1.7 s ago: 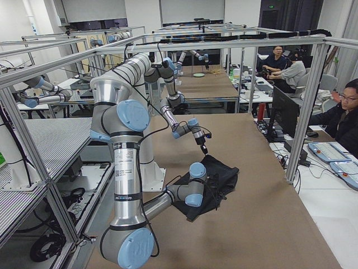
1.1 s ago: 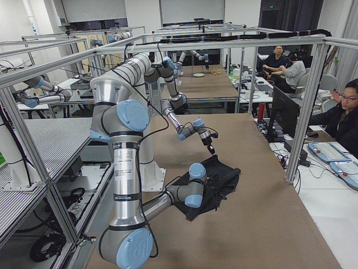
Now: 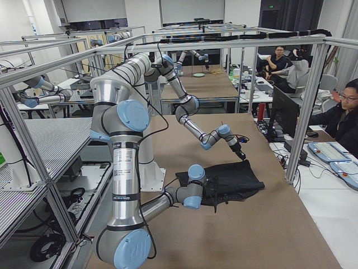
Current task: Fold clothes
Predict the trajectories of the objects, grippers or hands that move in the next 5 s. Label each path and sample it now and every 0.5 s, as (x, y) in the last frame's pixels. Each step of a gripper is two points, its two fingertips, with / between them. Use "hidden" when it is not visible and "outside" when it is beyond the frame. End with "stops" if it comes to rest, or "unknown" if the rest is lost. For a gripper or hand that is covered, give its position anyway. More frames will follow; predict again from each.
left gripper: (201, 196)/(203, 194) (201, 196)/(204, 193) (201, 195)/(204, 192) (204, 192)/(207, 188) (211, 183)/(213, 181) (219, 182)/(221, 180) (224, 184)/(226, 183) (227, 188)/(229, 186) (230, 191)/(231, 190) (231, 194)/(233, 192) (232, 194)/(233, 192)
right gripper: (244, 161)/(246, 159) (249, 161)/(251, 160) (254, 162)/(256, 160) (256, 160)/(258, 158) (251, 155)/(253, 153) (243, 149)/(245, 147) (239, 146)/(241, 145) stops

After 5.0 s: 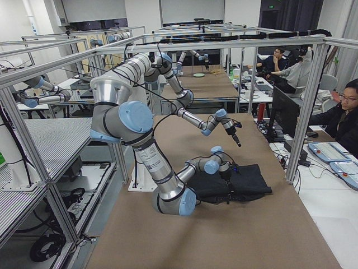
left gripper: (232, 194)/(233, 192) (237, 199)/(239, 197) (243, 204)/(245, 203) (248, 209)/(251, 208) (246, 207)/(249, 205) (243, 203)/(246, 202) (244, 205)/(247, 204) (246, 209)/(249, 208) (247, 212)/(250, 211) (240, 210)/(243, 209) (233, 207)/(236, 206)

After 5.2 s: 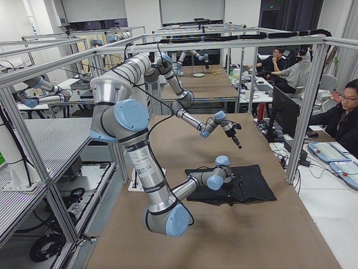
left gripper: (230, 206)/(232, 205) (226, 208)/(228, 208) (221, 210)/(223, 210) (211, 207)/(214, 206) (202, 204)/(204, 203) (196, 204)/(198, 202) (195, 205)/(197, 203) (194, 205)/(196, 203) (194, 205)/(195, 204) (193, 203)/(195, 201) (193, 199)/(195, 198)

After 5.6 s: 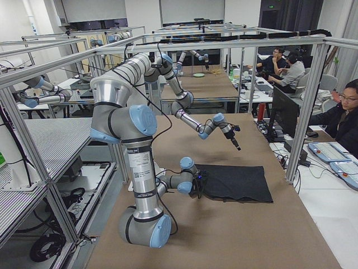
black T-shirt: (231, 183) (231, 183) (231, 182) (230, 182) (230, 182) (230, 182) (229, 182) (228, 182) (220, 184) (211, 186) (212, 188)
left gripper: (193, 194)/(195, 193) (193, 192)/(194, 191) (192, 190)/(194, 189) (192, 189)/(194, 188) (192, 189)/(194, 188) (192, 189)/(194, 188) (191, 189)/(193, 188) (190, 188)/(191, 187) (182, 188)/(183, 187) (172, 188)/(174, 187) (180, 188)/(181, 187)
right gripper: (238, 150)/(241, 149) (227, 151)/(229, 150) (215, 153)/(218, 152) (204, 154)/(208, 153) (196, 156)/(201, 155) (188, 159)/(193, 158) (188, 159)/(191, 158) (190, 159)/(192, 159) (187, 157)/(189, 157) (183, 155)/(185, 154) (192, 154)/(194, 153)

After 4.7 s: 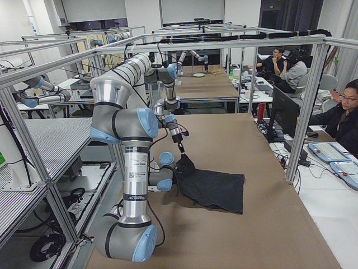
black T-shirt: (209, 187) (214, 188) (220, 189) (225, 190) (227, 192) stops
left gripper: (169, 188)/(171, 187) (184, 188)/(186, 187) (200, 187)/(202, 186) (214, 186)/(216, 185) (222, 187)/(224, 185) (227, 189)/(230, 188) (227, 190)/(229, 188) (221, 188)/(224, 186) (217, 187)/(220, 184) (227, 189)/(230, 186) (245, 202)/(248, 200)
right gripper: (182, 154)/(184, 154) (197, 154)/(199, 153) (211, 153)/(213, 152) (223, 154)/(225, 153) (228, 158)/(230, 157) (231, 162)/(233, 161) (234, 161)/(237, 160) (237, 154)/(242, 155) (239, 148)/(246, 150) stops

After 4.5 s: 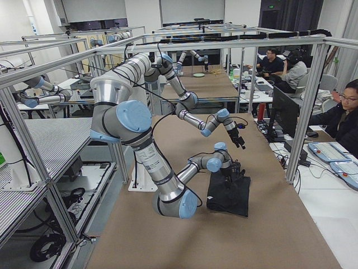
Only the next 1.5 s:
left gripper: (227, 189)/(230, 186) (246, 203)/(249, 201) (261, 215)/(264, 212) (272, 226)/(276, 222)
right gripper: (238, 147)/(244, 149) (238, 147)/(244, 149) (239, 143)/(245, 144) (242, 136)/(245, 135)

